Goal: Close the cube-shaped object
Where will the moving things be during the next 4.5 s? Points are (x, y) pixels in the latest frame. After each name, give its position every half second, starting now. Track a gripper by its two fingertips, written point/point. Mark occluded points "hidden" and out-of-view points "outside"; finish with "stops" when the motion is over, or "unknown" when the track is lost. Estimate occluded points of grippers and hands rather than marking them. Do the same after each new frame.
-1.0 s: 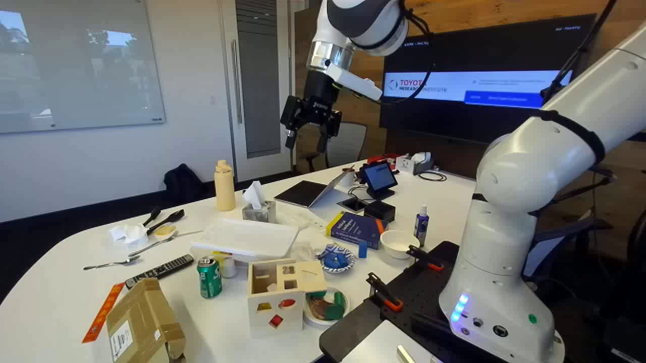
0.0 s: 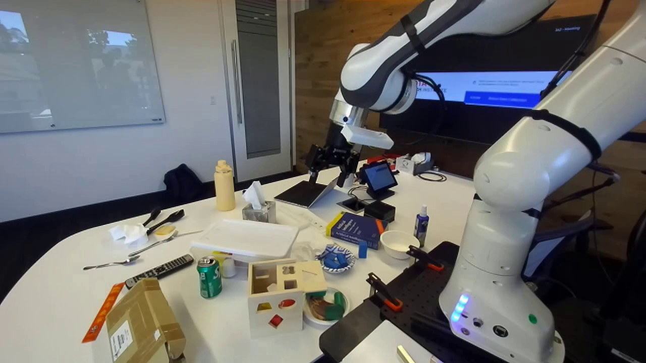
wooden shape-sorter lid: (301, 276) (301, 276) (301, 276) (298, 276) (294, 276) (289, 277) (281, 278) stops
gripper: (337, 186)/(312, 185) (338, 215)/(314, 218) (352, 245)/(330, 252) (359, 265)/(336, 273) (351, 273)/(327, 281) (341, 275)/(316, 281) (335, 278)/(311, 285) (329, 279)/(305, 286) (326, 266)/(301, 272) (309, 235)/(282, 239)

